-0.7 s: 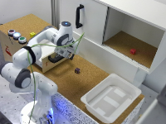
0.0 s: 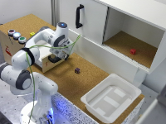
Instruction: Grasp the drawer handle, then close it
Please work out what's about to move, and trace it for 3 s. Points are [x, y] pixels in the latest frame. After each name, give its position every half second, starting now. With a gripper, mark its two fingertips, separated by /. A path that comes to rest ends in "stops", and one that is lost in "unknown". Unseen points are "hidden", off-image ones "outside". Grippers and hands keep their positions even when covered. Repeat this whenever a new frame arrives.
wooden drawer with black handle: [50, 55] [50, 55] [50, 55] [50, 55] [50, 55] [47, 53] [44, 51]
gripper: [66, 54]/[58, 50] [63, 54]/[56, 50] [66, 55]/[60, 51] [67, 56]/[61, 51] [65, 55]/[62, 53] [62, 53]/[61, 52] [57, 50]/[56, 49]

